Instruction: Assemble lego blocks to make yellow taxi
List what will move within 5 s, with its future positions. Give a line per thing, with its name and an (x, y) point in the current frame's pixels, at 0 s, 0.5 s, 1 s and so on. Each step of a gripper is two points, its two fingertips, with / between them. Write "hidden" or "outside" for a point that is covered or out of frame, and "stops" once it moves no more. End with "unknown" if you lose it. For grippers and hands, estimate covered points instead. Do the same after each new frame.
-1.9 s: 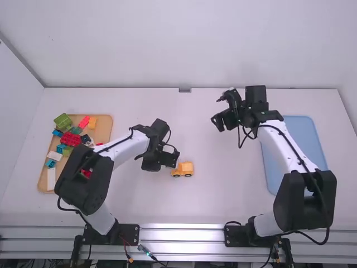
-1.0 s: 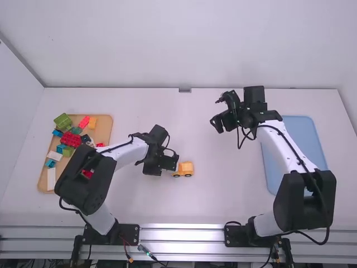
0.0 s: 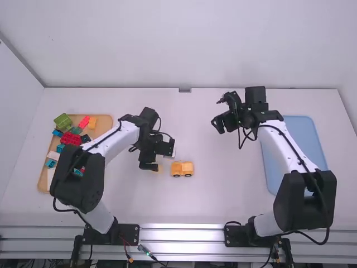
robot's left gripper: (161, 149)/(157, 170) (160, 153)/(156, 175) (160, 155)/(159, 176) (158, 160)/(156, 178) (159, 162)/(157, 176) (159, 165)/(158, 173) (159, 162)/(158, 174) (159, 164)/(159, 173) stops
robot's right gripper: (212, 122)/(230, 112) (200, 138)/(210, 119) (190, 166)/(193, 143) (189, 173)/(189, 152) (188, 175)/(187, 154) stops

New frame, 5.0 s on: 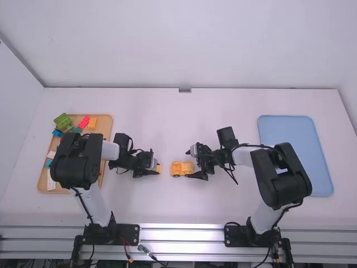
yellow lego brick: (157, 168) (157, 164) (162, 163) (169, 165) (176, 166) stops
robot's left gripper: (160, 166)/(159, 173) (159, 163)/(159, 169) (161, 157)/(161, 163) (172, 159)/(172, 165) (178, 163)/(178, 170) stops
robot's right gripper: (188, 176)/(186, 154) (188, 175)/(187, 154) (189, 176)/(189, 154) (187, 175)/(187, 153) (185, 176)/(185, 156) (182, 175)/(182, 163) stops

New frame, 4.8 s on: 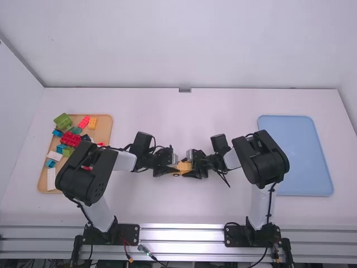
robot's left gripper: (179, 163)/(179, 170) (179, 163)/(179, 171) (178, 153)/(178, 173) (179, 162)/(179, 162) (179, 167)/(179, 167) (182, 167)/(182, 167) (184, 165)/(184, 165) (156, 118)/(167, 138) (116, 122)/(135, 129) (95, 125)/(117, 125) (74, 113)/(95, 111)
robot's right gripper: (182, 174)/(182, 162) (182, 174)/(182, 162) (182, 174)/(182, 162) (182, 174)/(182, 162) (182, 174)/(182, 162) (184, 174)/(183, 162) (184, 173)/(184, 161) (182, 173)/(182, 161) (184, 173)/(185, 153) (196, 169)/(201, 149) (202, 160)/(210, 139)

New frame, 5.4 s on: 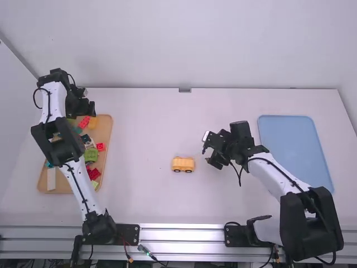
orange-yellow lego brick: (93, 123) (93, 123) (93, 123) (93, 123) (93, 125) (91, 123) (89, 116) hidden (160, 152) (160, 157) (160, 162)
robot's left gripper: (76, 117)/(95, 115) (84, 124)/(97, 123) (88, 125)/(98, 124) (91, 124)/(98, 123) (90, 127)/(97, 127) (89, 128)/(95, 127) (86, 118)/(92, 117) (119, 119)/(125, 123) (155, 150)/(156, 156) (158, 159)/(157, 165) (157, 158)/(156, 173)
robot's right gripper: (206, 158)/(215, 137) (205, 157)/(214, 137) (205, 157)/(213, 136) (205, 157)/(214, 136) (205, 157)/(214, 136) (205, 157)/(214, 136) (205, 157)/(213, 136) (204, 154)/(213, 134) (212, 153)/(223, 134) (210, 156)/(218, 135) (208, 157)/(216, 136)

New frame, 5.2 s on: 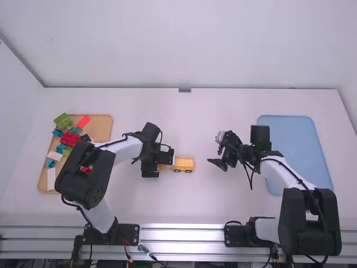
orange-yellow lego brick: (160, 164) (160, 164) (160, 164) (160, 164) (160, 164) (160, 164) (160, 163) (160, 159) (170, 158) (178, 157) (180, 159)
robot's left gripper: (158, 155)/(157, 176) (154, 147)/(153, 168) (158, 148)/(158, 170) (158, 148)/(158, 169) (160, 154)/(159, 169) (161, 158)/(160, 169) (160, 161)/(160, 167) (160, 156)/(160, 162) (171, 154)/(171, 161) (179, 154)/(179, 160) (181, 157)/(181, 163)
robot's right gripper: (208, 159)/(216, 138) (199, 167)/(205, 145) (189, 175)/(190, 154) (182, 173)/(184, 153) (181, 170)/(182, 157) stops

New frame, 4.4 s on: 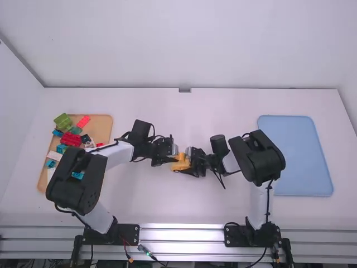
orange-yellow lego brick: (178, 157) (179, 159) (181, 161) stops
robot's left gripper: (178, 153)/(178, 160) (180, 157)/(180, 164) (184, 160)/(184, 166) (184, 160)/(184, 167) (183, 160)/(183, 166) (183, 160)/(183, 166) (184, 160)/(184, 166) (185, 160)/(185, 166) (185, 160)/(185, 166) (185, 160)/(185, 166) (182, 158)/(182, 171)

